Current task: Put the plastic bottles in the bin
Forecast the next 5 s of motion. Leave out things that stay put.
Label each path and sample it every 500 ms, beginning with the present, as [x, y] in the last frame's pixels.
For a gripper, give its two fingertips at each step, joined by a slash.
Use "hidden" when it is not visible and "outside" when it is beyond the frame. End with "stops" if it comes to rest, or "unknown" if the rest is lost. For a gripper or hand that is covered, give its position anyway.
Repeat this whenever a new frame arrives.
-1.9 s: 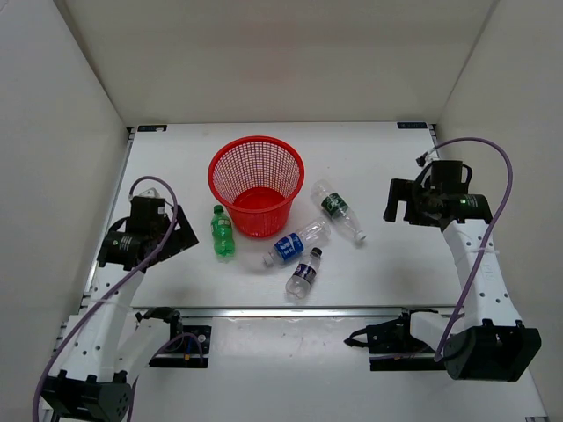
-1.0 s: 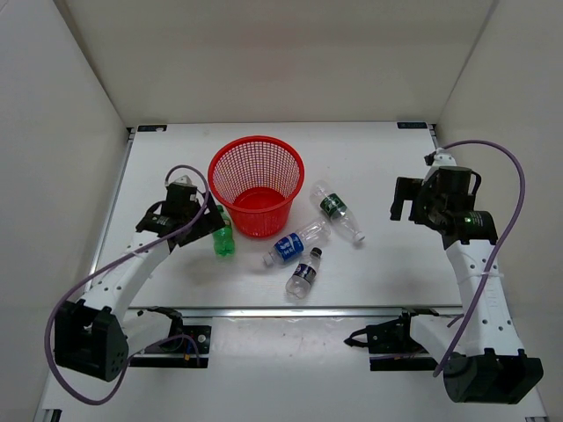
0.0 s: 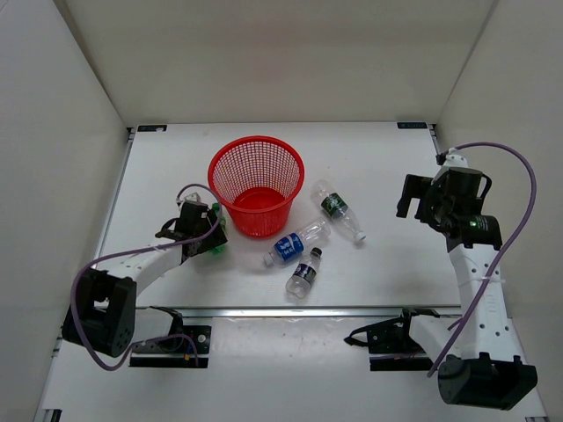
green plastic bottle: [218, 229] [187, 211] [233, 154] [241, 184] [258, 183] [270, 194] [264, 205] [269, 201] [274, 193] [269, 190] [267, 185]
clear bottle with green label: [339, 211] [339, 211] [339, 211] [339, 211] [339, 211] [338, 211] [340, 208] [346, 188] [306, 119] [280, 170] [272, 191]
robot's left gripper: [206, 246]/[224, 238] [179, 236]/[199, 225] [213, 163]/[235, 157] [232, 160]/[262, 155] [146, 218]/[175, 201] [149, 246]/[178, 229] [149, 244]/[177, 227] [150, 243]/[178, 225] [155, 239]/[183, 223] [158, 239]/[186, 224] [159, 239]/[188, 225]
robot's right gripper: [400, 205]/[437, 210] [401, 204]/[437, 209] [390, 210]/[425, 213] [381, 219]/[414, 219] [356, 219]/[385, 213] [347, 225]/[375, 217] [338, 227]/[363, 217] [346, 215]/[362, 211] [289, 141]/[306, 129] [239, 173]/[258, 156] [253, 164]/[276, 146]

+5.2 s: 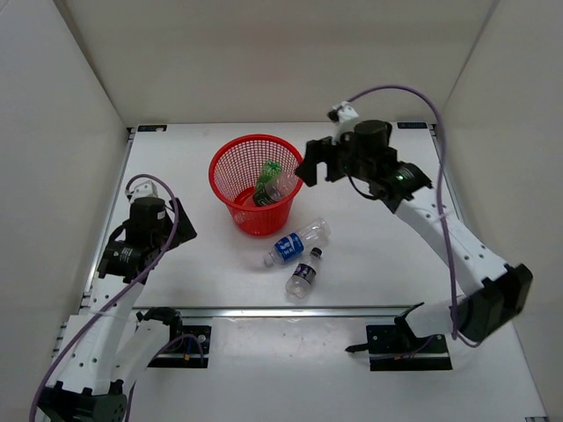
small bottle with black label: [304, 274] [304, 274] [306, 275] [320, 275] [342, 261] [301, 228] [260, 196] [248, 187] stops
robot's left gripper: [161, 239]/[190, 227] [168, 238]/[197, 227] [168, 242]/[197, 233] [182, 245]/[212, 243] [194, 242]/[222, 241] [189, 239]/[218, 235] [177, 245]/[207, 242] [188, 243]/[218, 243] [233, 247]/[259, 256] [266, 244]/[290, 259] [275, 236]/[298, 253]
robot's right gripper: [295, 171]/[324, 160] [312, 262]/[344, 259] [298, 259]/[329, 260] [309, 270]/[330, 272] [346, 242]/[365, 246] [270, 140]/[288, 134] [226, 157]/[254, 144] [279, 162]/[308, 152] [366, 202]/[397, 207] [378, 204]/[409, 211] [377, 207]/[407, 214]

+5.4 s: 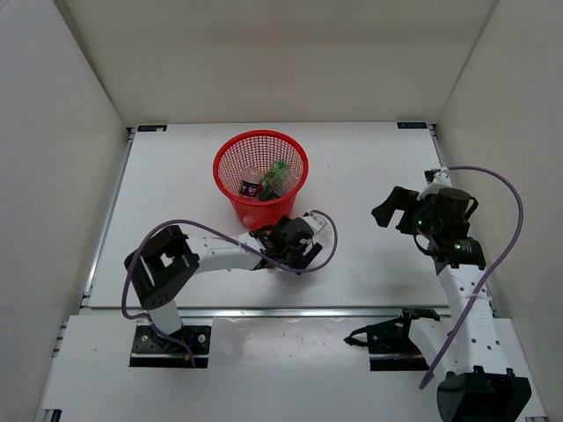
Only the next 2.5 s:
clear bottle with blue label: [299, 244] [319, 218] [293, 164] [256, 144] [249, 167] [246, 178]
robot's left gripper: [282, 242]/[302, 261] [294, 244]/[309, 257] [303, 148]/[325, 160] [239, 158]/[270, 163] [162, 186]/[194, 175] [142, 243]/[173, 228]
robot's right gripper: [374, 210]/[403, 216] [375, 209]/[404, 214] [374, 208]/[403, 213] [374, 208]/[403, 213] [382, 211]/[413, 219] [388, 219]/[421, 228]

